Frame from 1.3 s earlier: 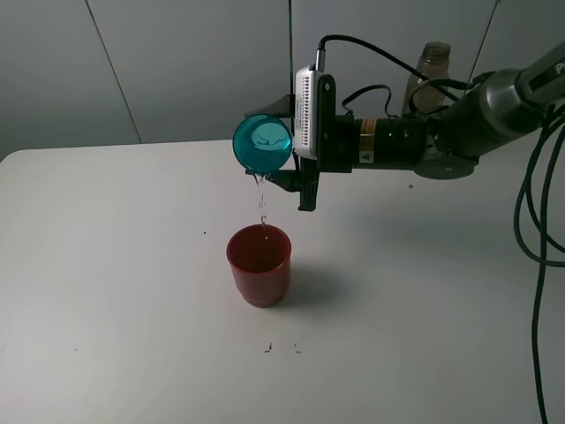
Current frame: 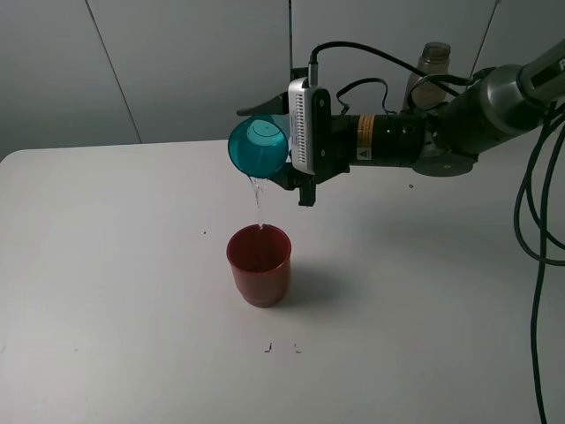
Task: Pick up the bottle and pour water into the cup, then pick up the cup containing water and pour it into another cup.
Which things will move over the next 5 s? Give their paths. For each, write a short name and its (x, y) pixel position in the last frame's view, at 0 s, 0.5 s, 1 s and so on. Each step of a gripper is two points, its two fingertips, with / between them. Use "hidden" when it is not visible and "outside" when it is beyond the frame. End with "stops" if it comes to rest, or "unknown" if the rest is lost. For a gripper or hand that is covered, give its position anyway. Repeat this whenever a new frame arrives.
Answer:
teal translucent cup: (259, 146) (261, 154) (264, 163) (261, 158) (260, 153) (260, 150) (265, 144) (274, 135) (283, 125) (319, 133) (336, 144)
black robot gripper: (248, 171)/(237, 112) (249, 173)/(237, 121) (251, 175)/(237, 131) (247, 170)/(232, 126) (247, 167)/(230, 126) (248, 165)/(229, 127) (251, 162)/(240, 124) (255, 157)/(260, 119) (259, 151)/(279, 113) (291, 145)/(325, 126) (307, 145)/(346, 137)

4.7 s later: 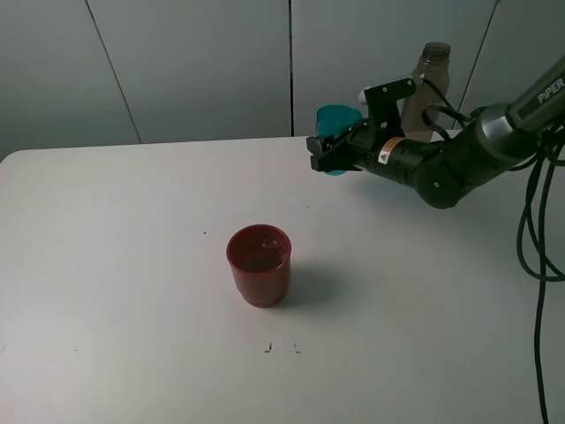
teal translucent cup: (338, 140) (335, 147) (331, 155) (335, 158) stops
black robot gripper: (308, 141)/(348, 133) (306, 148)/(345, 140) (304, 156)/(343, 148) (307, 168)/(356, 155) (333, 174)/(380, 157) outside outside outside outside outside outside

